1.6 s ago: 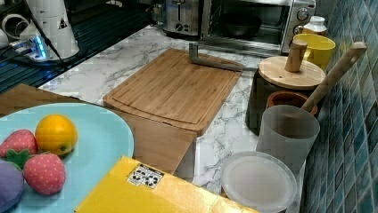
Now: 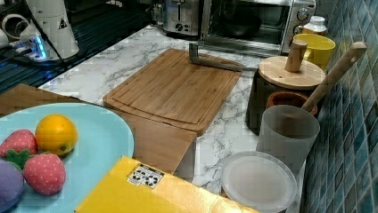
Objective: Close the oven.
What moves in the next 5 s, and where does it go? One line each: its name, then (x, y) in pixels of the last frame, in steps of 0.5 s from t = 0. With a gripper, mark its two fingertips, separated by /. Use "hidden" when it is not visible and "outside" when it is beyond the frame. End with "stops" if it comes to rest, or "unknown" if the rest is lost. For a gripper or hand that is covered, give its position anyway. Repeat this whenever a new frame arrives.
glass toaster oven door: (234, 54) (234, 54) (234, 54) (234, 54) (234, 54) (234, 54) (235, 52) (236, 49) (237, 45) (241, 31) (244, 25)
robot gripper: (228, 21)/(232, 18) (230, 29)/(234, 27) (232, 38)/(236, 36) (231, 45)/(235, 44) (227, 51)/(231, 51) (222, 56)/(227, 57) (220, 58)/(225, 59) (222, 52)/(227, 53) (223, 47)/(228, 48) (227, 26)/(232, 26) outside

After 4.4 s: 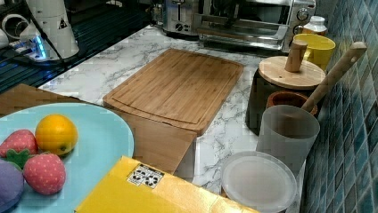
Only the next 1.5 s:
glass toaster oven door: (241, 32) (244, 26) (245, 22) (246, 22)

